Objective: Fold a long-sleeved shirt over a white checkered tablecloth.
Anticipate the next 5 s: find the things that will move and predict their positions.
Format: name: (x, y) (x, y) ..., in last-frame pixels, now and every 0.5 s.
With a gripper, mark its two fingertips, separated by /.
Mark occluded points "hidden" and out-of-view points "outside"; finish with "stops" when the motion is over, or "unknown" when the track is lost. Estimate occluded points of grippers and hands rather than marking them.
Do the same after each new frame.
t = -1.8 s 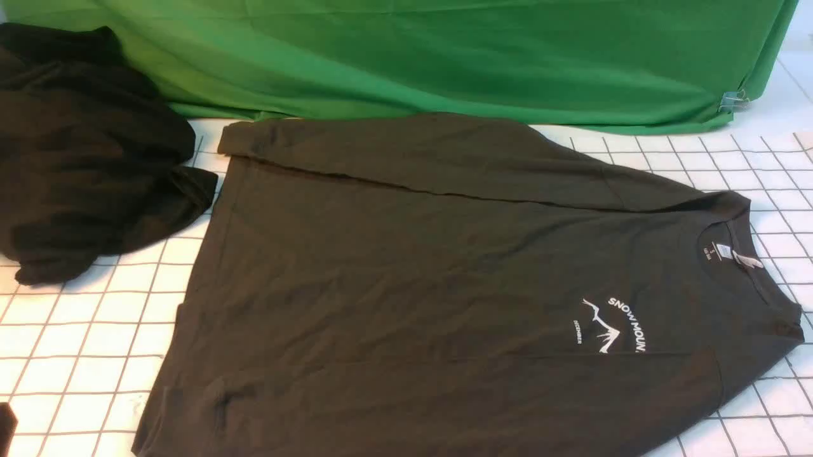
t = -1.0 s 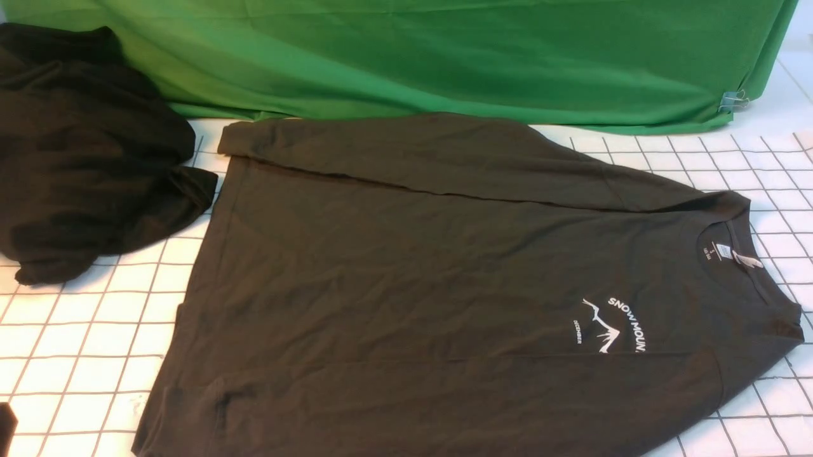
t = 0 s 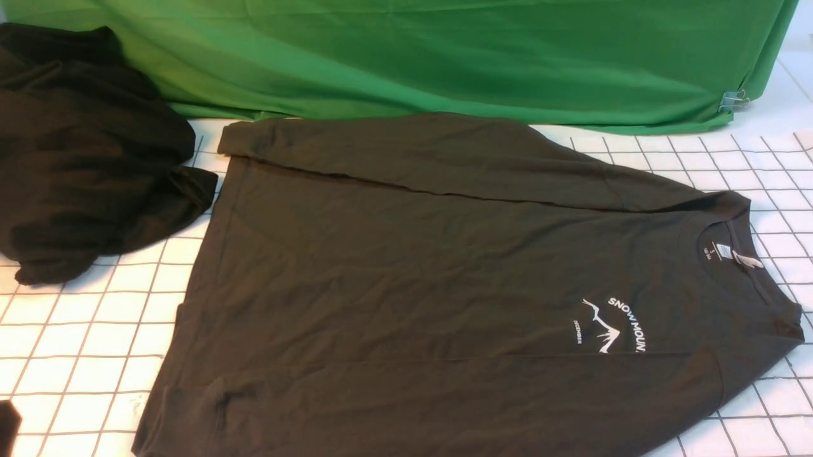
robot's left gripper: outside (40, 398)/(40, 397) (50, 350)/(53, 349) (143, 427)/(158, 422) (156, 406)/(186, 397) (161, 387)/(191, 383) (171, 401)/(200, 397) (183, 398)/(184, 398) (174, 315)/(175, 314) (215, 177)/(216, 177) (226, 142)/(252, 133)

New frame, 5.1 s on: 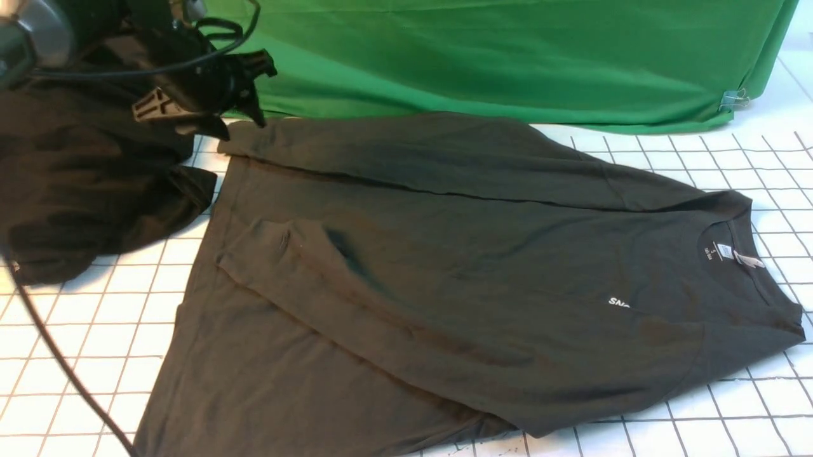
robot's left gripper: (231, 135)/(261, 121) (258, 168)/(275, 150) (278, 137)/(279, 136) (270, 164)/(271, 164) (241, 302)/(258, 299) (139, 399)/(202, 393) (138, 452)/(187, 446) outside/(187, 451) (220, 438)/(225, 437) (225, 405)/(230, 404) (198, 414)/(203, 414)
robot's right gripper: outside outside outside outside outside (790, 389)/outside (775, 394)/(805, 392) (770, 406)/(800, 404) (729, 389)/(768, 382) (561, 427)/(604, 385) (517, 455)/(545, 404)

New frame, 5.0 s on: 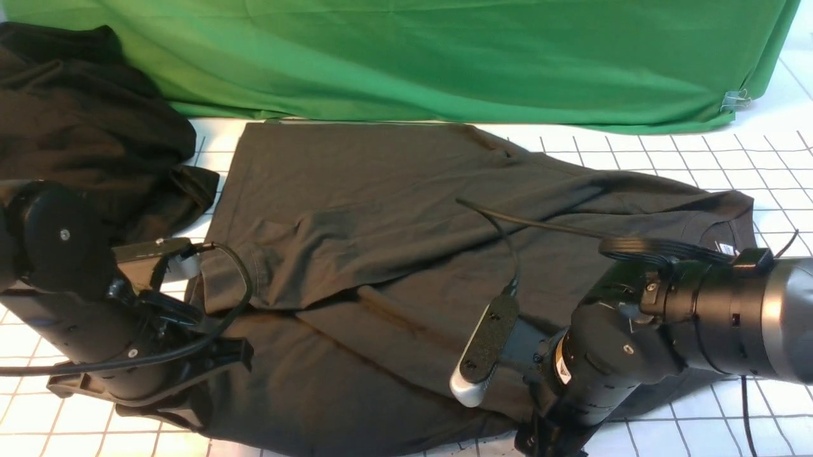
dark long-sleeved shirt: (447, 288) (446, 289) (445, 334) (456, 302) (468, 270) (477, 245) stops
robot's left gripper: (198, 414)/(203, 414) (190, 391)/(195, 391) outside/(143, 456) (188, 273)/(193, 272) (237, 182)/(241, 181) (254, 176)/(257, 175) (249, 159)/(257, 155) (208, 105)/(235, 91) (216, 106)/(216, 106) stops
robot's right gripper: (517, 455)/(545, 404) (552, 421)/(554, 417) outside (565, 301)/(568, 299) (531, 186)/(534, 184) (510, 178)/(515, 176) (511, 173)/(525, 168) (519, 125)/(561, 111) (730, 78)/(743, 75) (771, 280)/outside (750, 313)/(797, 320)

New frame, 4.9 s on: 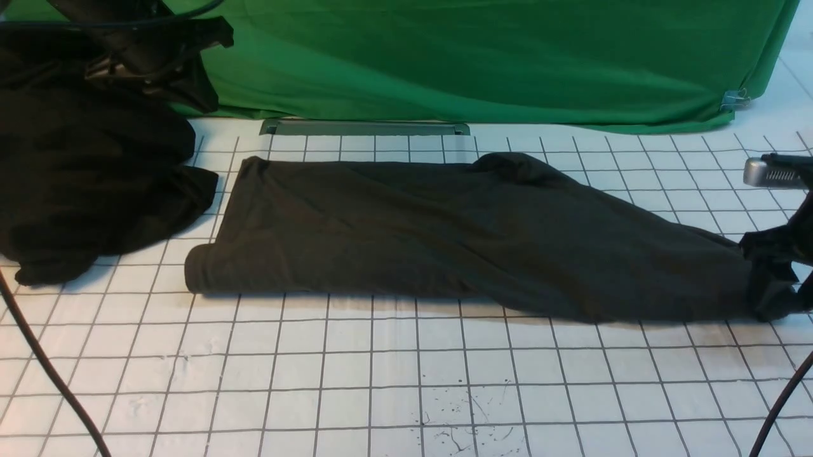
dark long-sleeved shirt: (475, 241) (475, 241) (475, 241) (488, 235) (487, 240) (486, 241) (498, 240) (541, 235) (474, 236) (447, 244) (445, 246)
robot's left gripper: (213, 105)/(214, 105) (208, 105)/(208, 105) (205, 106)/(205, 106) (204, 105)/(205, 105) (204, 106)/(204, 106) (202, 106)/(206, 106) (207, 105)/(213, 104) (209, 87)/(215, 85) (219, 84)/(225, 82) (218, 84)/(225, 81) (228, 166)/(237, 162)
robot's right gripper: (747, 299)/(793, 306) (767, 232)/outside (743, 289)/(784, 293) (795, 248)/(799, 248) (788, 264)/outside (776, 258)/outside (780, 283)/(784, 284) outside (451, 101)/(453, 101) (287, 204)/(324, 205) (513, 209)/(519, 209)

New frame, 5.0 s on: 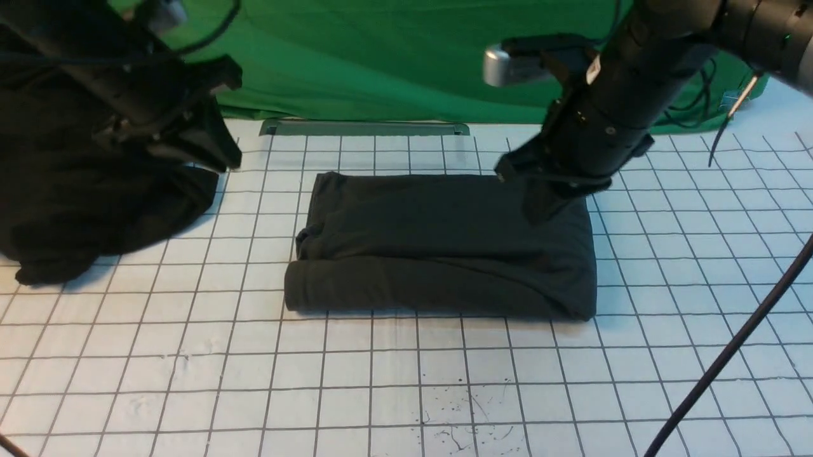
dark long-sleeved shirt: (445, 246) (445, 246) (445, 246) (466, 301) (470, 329) stops
robot's left gripper: (228, 166)/(237, 162) (264, 283)/(300, 279) (295, 304)/(314, 301) (290, 369)/(290, 369) (289, 410)/(293, 410) (254, 348)/(299, 344) (245, 292)/(280, 289) (262, 286)/(263, 286) (263, 284)/(264, 284) (264, 278)/(265, 278) (247, 271)/(248, 271)
robot's right gripper: (513, 209)/(519, 209) (554, 319)/(600, 305) (554, 329)/(572, 323) (611, 371)/(614, 371) (622, 431)/(634, 427) (653, 389)/(700, 375) outside outside outside outside outside

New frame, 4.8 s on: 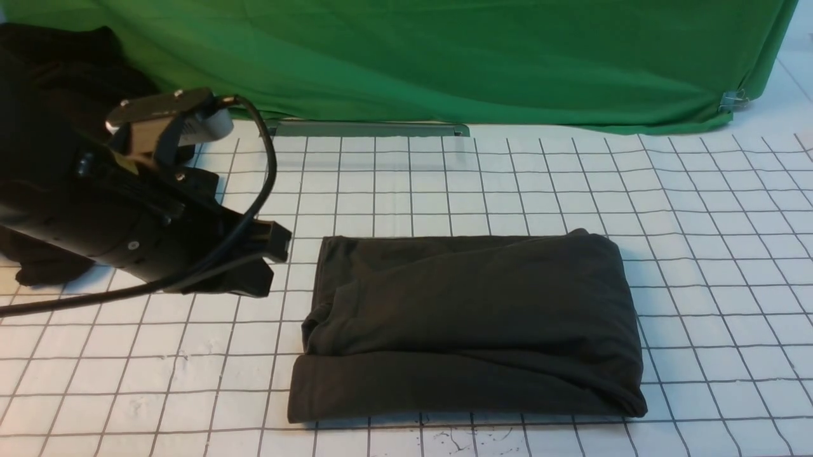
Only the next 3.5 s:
robot's left gripper: (263, 279)/(263, 279) (166, 264)/(166, 264) (17, 301)/(18, 301) (50, 371)/(50, 371) outside outside stops

